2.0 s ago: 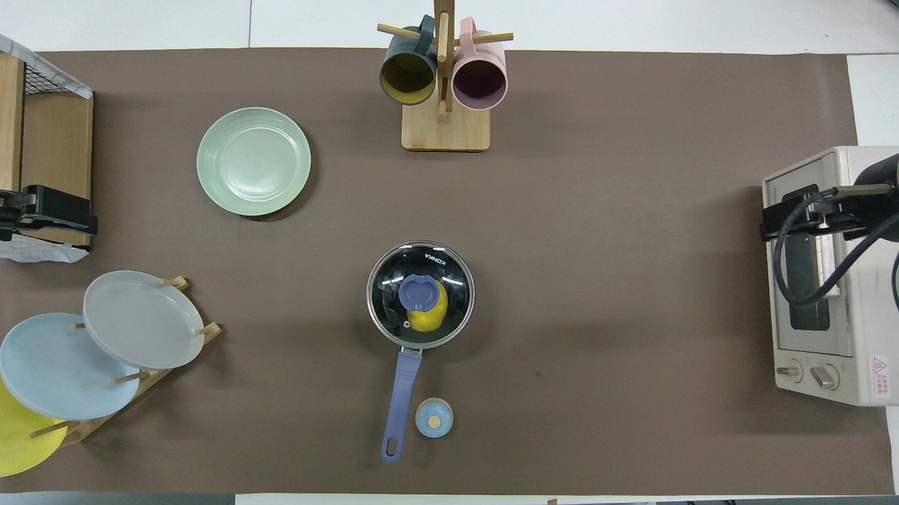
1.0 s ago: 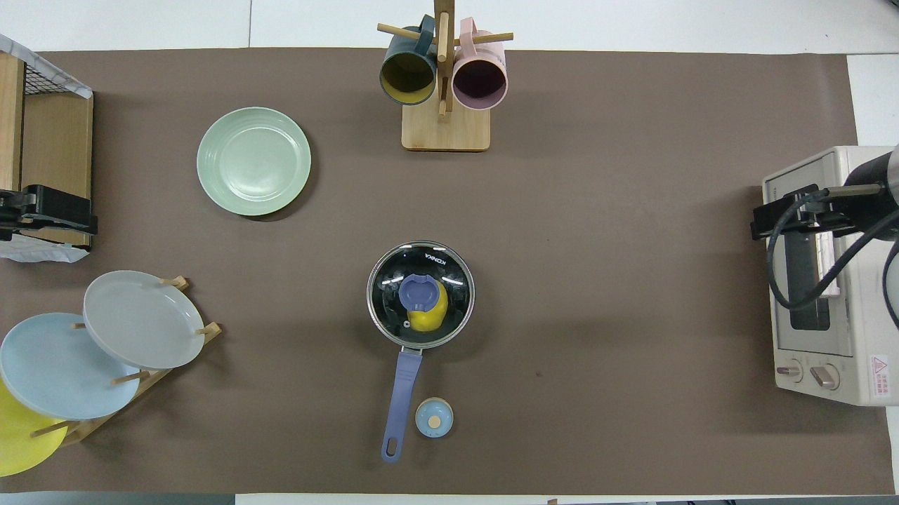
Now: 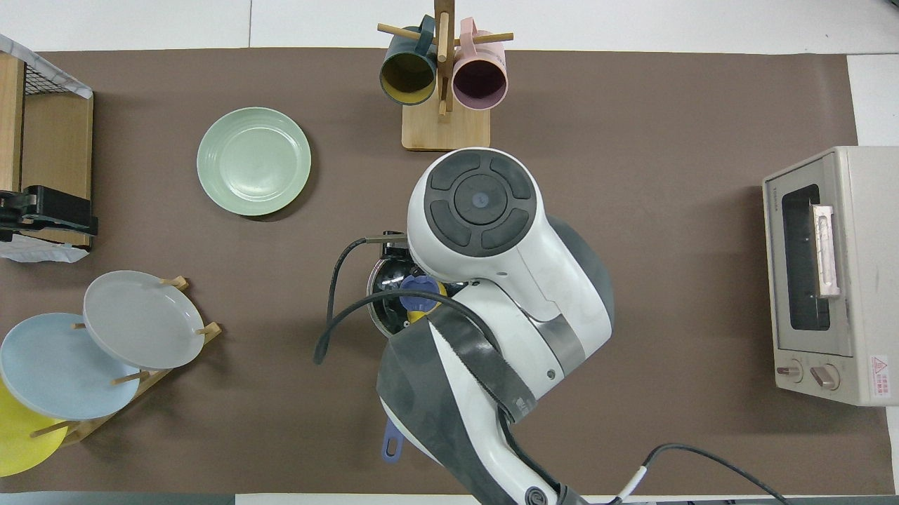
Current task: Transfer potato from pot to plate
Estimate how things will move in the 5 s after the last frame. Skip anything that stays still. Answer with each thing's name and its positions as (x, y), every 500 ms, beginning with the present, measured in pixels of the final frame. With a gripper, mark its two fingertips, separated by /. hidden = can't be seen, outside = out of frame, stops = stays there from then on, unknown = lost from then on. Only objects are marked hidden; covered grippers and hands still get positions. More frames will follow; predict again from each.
glass lid with blue knob: (420, 293) (420, 293) (420, 293) (420, 293) (421, 293) (438, 278) (494, 242) (652, 211) (656, 240) (650, 246) (648, 250)
robot's left gripper: (82, 225)/outside (89, 227)/(6, 233) (88, 222)/(5, 228) (88, 217)/(5, 223) (87, 217)/(4, 223) (88, 217)/(5, 222) (186, 218)/(106, 222) (412, 266)/(351, 280) (454, 284)/(404, 299) (450, 299)/(401, 313) (449, 305)/(400, 319)
robot's right gripper: (473, 255)/(407, 253) (445, 261)/(386, 264) (440, 274)/(384, 279) (444, 288)/(393, 294) (439, 294)/(401, 298) (456, 273)/(416, 277) (580, 204)/(540, 214) (687, 206)/(651, 218) (680, 234)/(646, 245) (675, 240)/(642, 251) (692, 226)/(642, 241)

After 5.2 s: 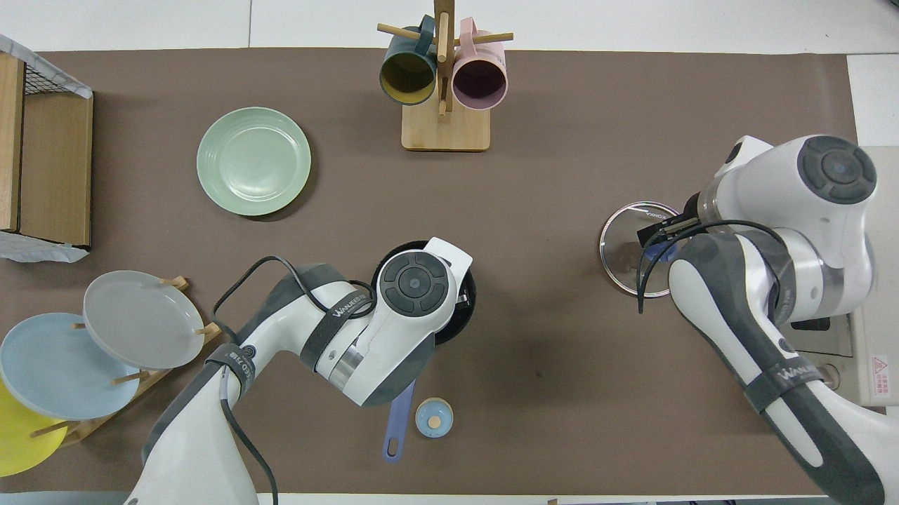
yellow potato: hidden hidden hidden (305, 192) (236, 141) (248, 154) (259, 151) (266, 149) stops
robot's left gripper: (445, 305)/(404, 316) (437, 300)/(404, 310) (387, 228)/(348, 244) (240, 127)/(201, 141) (249, 136)/(217, 143) (255, 144)/(210, 153) (176, 123)/(110, 135) (88, 217)/outside (116, 244)/(33, 250) (112, 219)/(28, 225) (116, 219)/(32, 225)
robot's right gripper: (719, 210)/(663, 226) (804, 200)/(733, 216) (827, 208)/(748, 219) (853, 224)/(772, 232) (861, 221)/(780, 227) (859, 214)/(778, 220) (851, 210)/(770, 218) (850, 210)/(770, 218) (848, 206)/(768, 213) stops

